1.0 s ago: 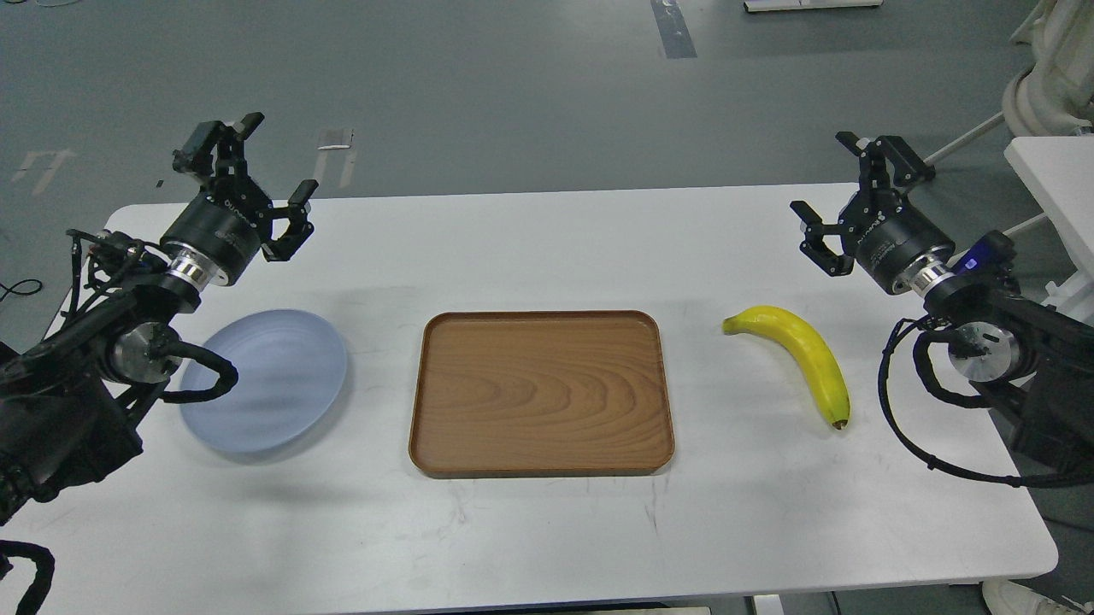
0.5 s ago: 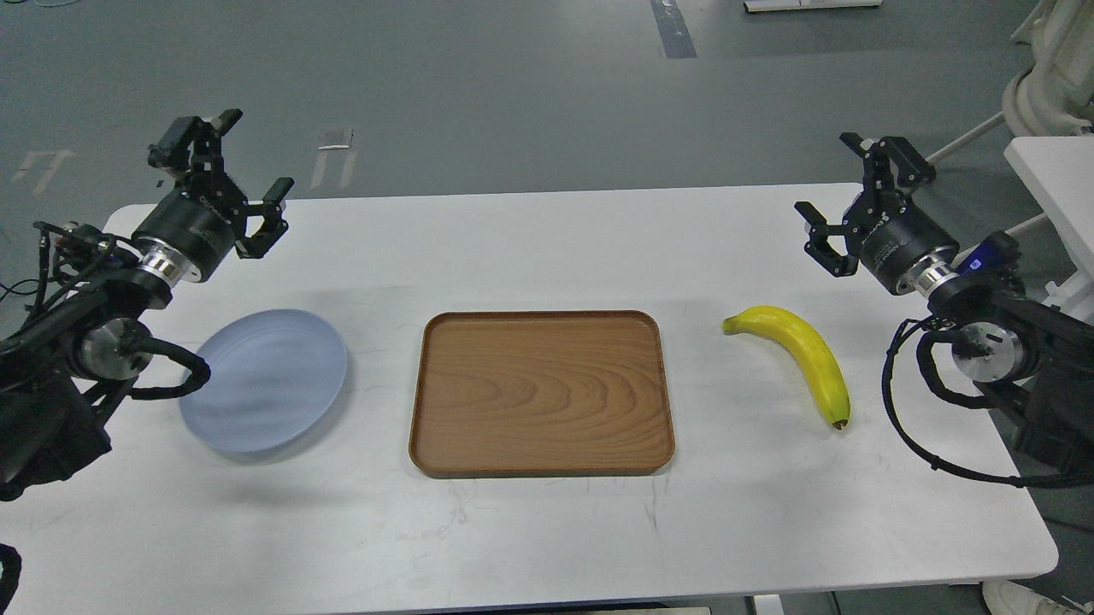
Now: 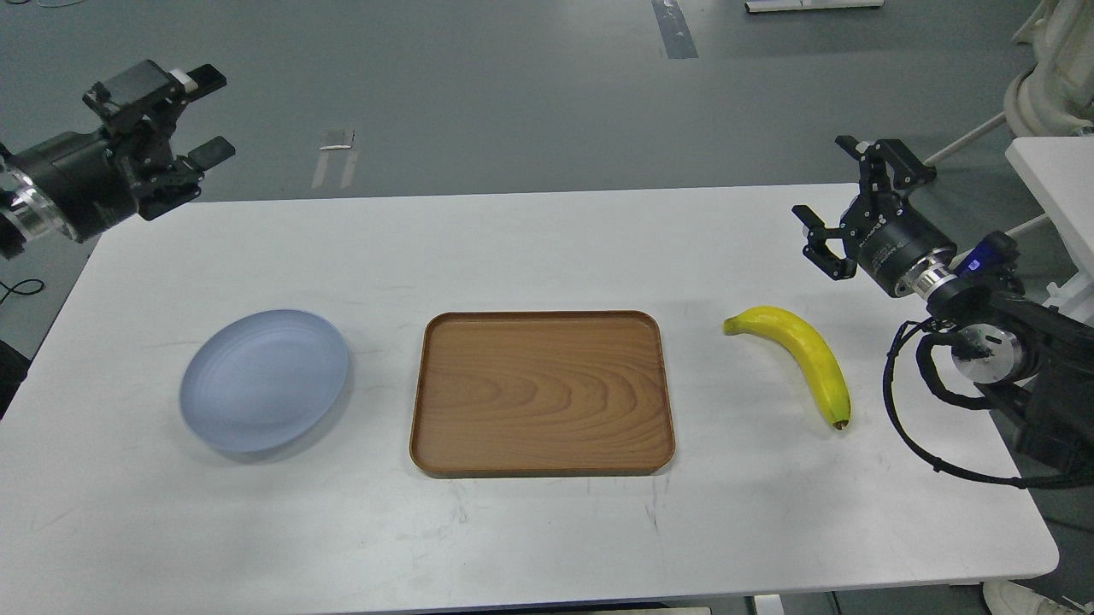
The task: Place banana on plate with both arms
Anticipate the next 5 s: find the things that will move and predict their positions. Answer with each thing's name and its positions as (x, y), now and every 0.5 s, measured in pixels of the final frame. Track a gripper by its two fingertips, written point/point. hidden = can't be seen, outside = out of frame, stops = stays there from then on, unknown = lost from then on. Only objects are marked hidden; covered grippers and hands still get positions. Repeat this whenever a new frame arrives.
light blue plate: (265, 381) (265, 381) (265, 381) (265, 381) (276, 370) (359, 291) (493, 308) (542, 360) (553, 375) stops
robot's left gripper: (225, 77)/(232, 140) (237, 285)/(183, 283) (226, 346)/(171, 348) (216, 366)/(214, 366) (214, 357)/(214, 357) (262, 262)/(262, 262) (467, 264)/(467, 264) (495, 321)/(495, 321) (514, 329)/(489, 319) (484, 192)/(444, 218) (208, 127)/(252, 192)
robot's right gripper: (846, 138)/(803, 201) (844, 140)/(801, 203) (848, 139)/(805, 202) (848, 141)/(805, 203) (846, 144)/(804, 207) (850, 140)/(807, 203) (867, 131)/(823, 195) (881, 126)/(836, 190) (881, 131)/(836, 195) (914, 117)/(867, 183) (846, 139)/(846, 199)

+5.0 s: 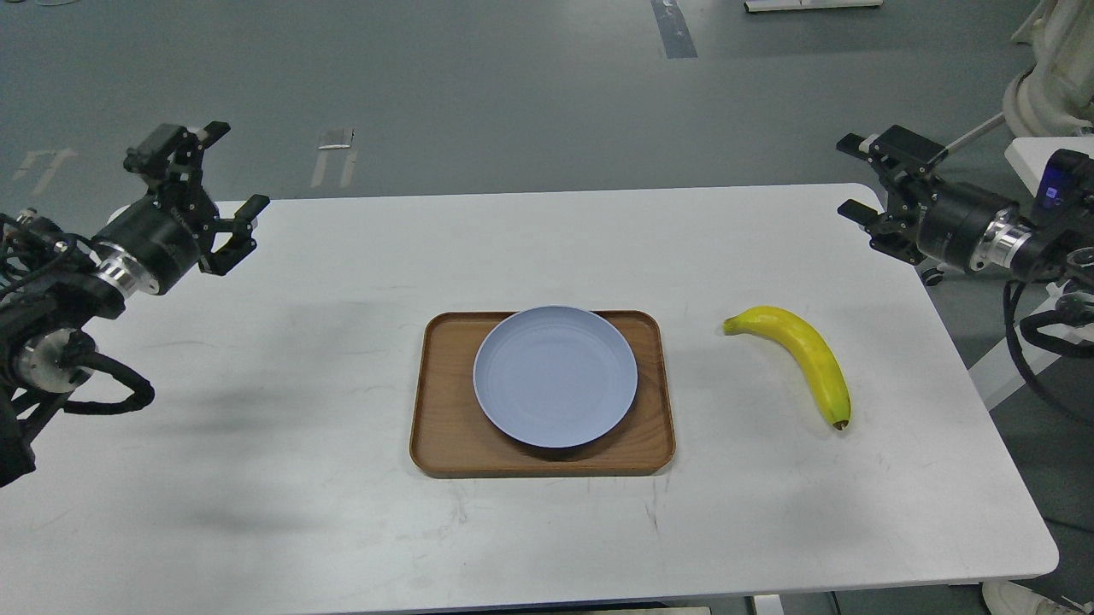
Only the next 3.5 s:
yellow banana: (800, 354) (800, 354) (801, 354) (790, 329) (717, 288) (593, 324) (565, 343) (562, 357)
robot's left gripper: (214, 123)/(256, 189) (181, 139)/(235, 200) (180, 139)/(232, 200) (178, 139)/(231, 201) (180, 134)/(233, 196) stops
robot's right gripper: (849, 138)/(846, 199) (815, 298)/(869, 290) (788, 348)/(825, 330) (808, 354)/(810, 352) (691, 280)/(695, 278) (569, 331)/(579, 324) (557, 356)/(597, 331) (580, 166)/(623, 192)

